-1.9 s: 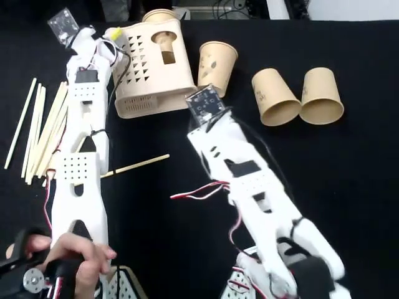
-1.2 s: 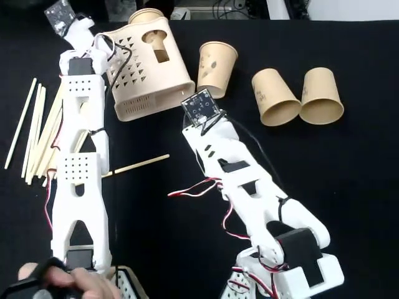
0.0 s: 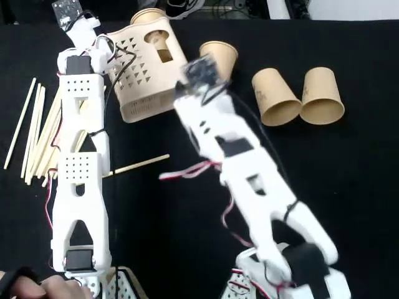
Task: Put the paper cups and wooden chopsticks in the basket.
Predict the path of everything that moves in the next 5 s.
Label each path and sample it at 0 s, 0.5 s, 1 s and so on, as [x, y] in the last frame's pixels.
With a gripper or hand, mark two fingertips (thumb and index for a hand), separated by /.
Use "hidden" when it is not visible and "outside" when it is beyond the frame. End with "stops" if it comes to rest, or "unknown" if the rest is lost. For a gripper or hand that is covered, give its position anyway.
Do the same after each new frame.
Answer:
beige plastic basket: [152, 71] [152, 71] [152, 71] [152, 71] [151, 71] [149, 71] [150, 76] [148, 70] [145, 63] stops
stacked brown paper cups: [158, 36] [158, 36] [158, 36] [158, 36] [159, 36] [162, 36] [170, 44] [165, 42] [160, 36] stops
left gripper: [110, 39]/[115, 37] [110, 39]/[115, 37] [110, 39]/[115, 37] [110, 39]/[115, 37] [109, 39]/[114, 37] [102, 39]/[107, 37] [78, 29]/[84, 26] [62, 25]/[70, 21] [50, 25]/[58, 21] [32, 29]/[40, 26] [29, 30]/[36, 27]
right gripper: [176, 84]/[183, 81] [174, 86]/[180, 83] [172, 87]/[177, 84] [165, 84]/[171, 81] [160, 82]/[166, 79] [166, 91]/[171, 88] [167, 104]/[173, 100] [172, 119]/[178, 116] [168, 98]/[174, 95] [163, 83]/[169, 80] [162, 82]/[168, 78]
hand on the left: [43, 291]/[89, 293] [43, 291]/[89, 293] [43, 291]/[89, 293] [44, 290]/[90, 293] [42, 290]/[88, 293] [23, 291]/[62, 294] outside outside outside outside outside

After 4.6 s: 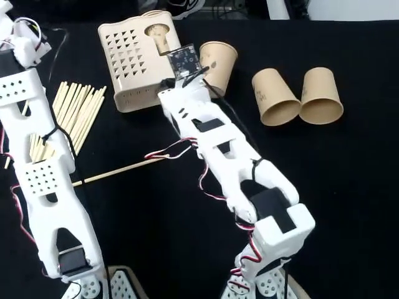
beige plastic basket: [145, 63] [145, 63] [143, 60] [142, 59] [142, 59] [141, 59] [140, 58] [142, 61] [148, 72] [151, 77] [151, 77]
stacked brown paper cups: [160, 36] [160, 36] [157, 33] [156, 32] [156, 33] [156, 32] [157, 31] [161, 34] [168, 44] [171, 50] [171, 50]
left gripper: [29, 30]/[36, 27] [29, 30]/[36, 27] [32, 28]/[39, 25] [37, 33]/[45, 29] [37, 37]/[44, 33] [33, 38]/[41, 35] [34, 37]/[42, 33] [61, 21]/[68, 16] [96, 23]/[104, 19] [113, 27]/[121, 23] [87, 29]/[95, 26]
right gripper: [162, 82]/[168, 78] [162, 82]/[168, 78] [153, 70]/[159, 67] [147, 70]/[153, 67] [148, 75]/[154, 71] [151, 80]/[157, 77] [155, 86]/[161, 83] [158, 95]/[165, 92] [164, 108]/[171, 105] [173, 118]/[179, 115] [209, 129]/[217, 126]

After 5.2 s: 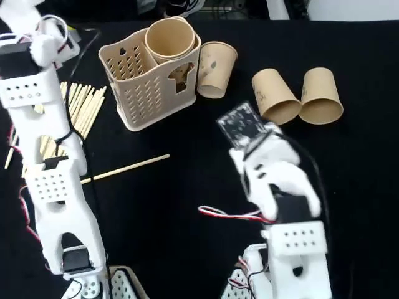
brown paper cup: [276, 98] [276, 98] [273, 88] [273, 88] [273, 88] [267, 90] [262, 92] [239, 80] [193, 53] [175, 38] [174, 38]
left gripper: [64, 30]/[72, 26] [53, 60]/[61, 55] [64, 117]/[73, 113] [74, 151]/[83, 147] [76, 161]/[86, 156] [81, 163]/[98, 156] [85, 165]/[109, 159] [86, 165]/[109, 160] [87, 164]/[110, 158] [87, 163]/[104, 158] [87, 163]/[96, 159]
right gripper: [239, 136]/[248, 131] [290, 106]/[303, 99] [291, 90]/[310, 81] [293, 91]/[312, 84] [282, 94]/[294, 86] [277, 91]/[287, 82] [276, 90]/[282, 86] [256, 75]/[264, 72] [214, 42]/[222, 41] [193, 25]/[201, 23] [189, 22]/[198, 20]

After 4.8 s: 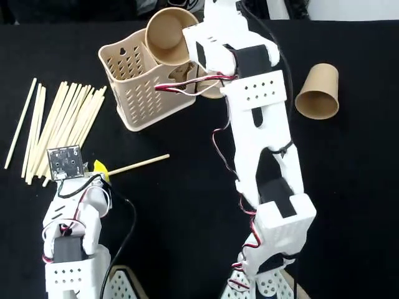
right gripper: [191, 27]/[199, 25] [186, 14]/[196, 12] [170, 11]/[187, 6] [162, 10]/[182, 4] [157, 21]/[167, 16] [146, 11]/[155, 6] [232, 68]/[246, 58] [310, 105]/[327, 97] [331, 102]/[357, 95] [333, 96]/[345, 93] [332, 83]/[339, 82]

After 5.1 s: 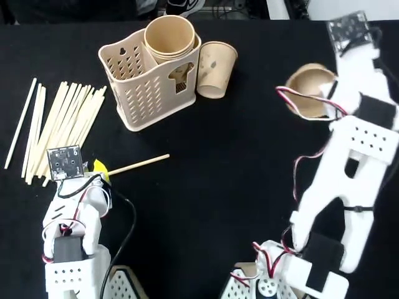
brown paper cup: [313, 91] [237, 42] [168, 41] [173, 34] [169, 31] [167, 32] [167, 33] hidden hidden hidden [170, 42]
right gripper: [331, 80]/[339, 80] [261, 35]/[270, 33] [191, 27]/[199, 24] [193, 20]/[202, 17] [177, 10]/[193, 5] [161, 4]/[176, 0] [155, 22]/[166, 17] [145, 19]/[153, 13] [165, 28]/[173, 23] [207, 58]/[216, 52] [232, 94]/[242, 87]

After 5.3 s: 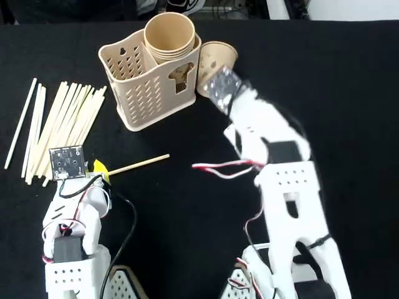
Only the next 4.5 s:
leaf-print paper cup: [216, 69] [216, 69] [216, 69] [216, 69] [216, 69] [216, 79] [215, 89] [224, 106] [239, 129] [248, 142]
right gripper: [231, 121]/[242, 112] [232, 115]/[247, 104] [223, 103]/[243, 90] [216, 93]/[239, 80] [216, 91]/[231, 83] [217, 101]/[230, 94] [219, 111]/[229, 106] [229, 129]/[241, 122] [245, 152]/[261, 142] [255, 166]/[274, 154]

